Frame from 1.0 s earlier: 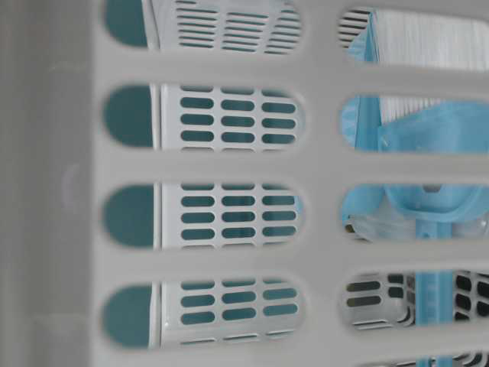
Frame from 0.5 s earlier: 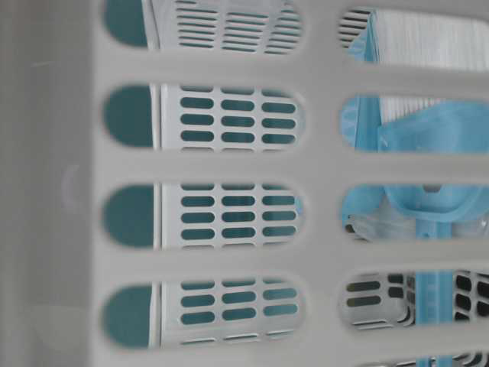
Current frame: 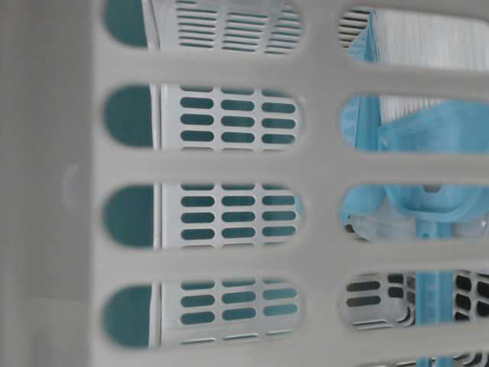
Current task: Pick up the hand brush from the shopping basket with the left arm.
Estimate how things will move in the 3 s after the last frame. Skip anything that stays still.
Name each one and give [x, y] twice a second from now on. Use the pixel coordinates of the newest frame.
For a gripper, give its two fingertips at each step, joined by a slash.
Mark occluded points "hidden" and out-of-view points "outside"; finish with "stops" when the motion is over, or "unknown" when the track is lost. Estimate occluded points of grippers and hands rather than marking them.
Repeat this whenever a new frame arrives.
blue hand brush: [436, 159] [436, 159] [436, 159] [436, 159] [436, 159] [434, 160] [154, 142]
black robot gripper: outside [171, 307]/[178, 287] [397, 308]/[354, 283] [487, 307]/[452, 284] [487, 306]/[473, 288] [487, 307]/[475, 290] [259, 299]/[265, 286]

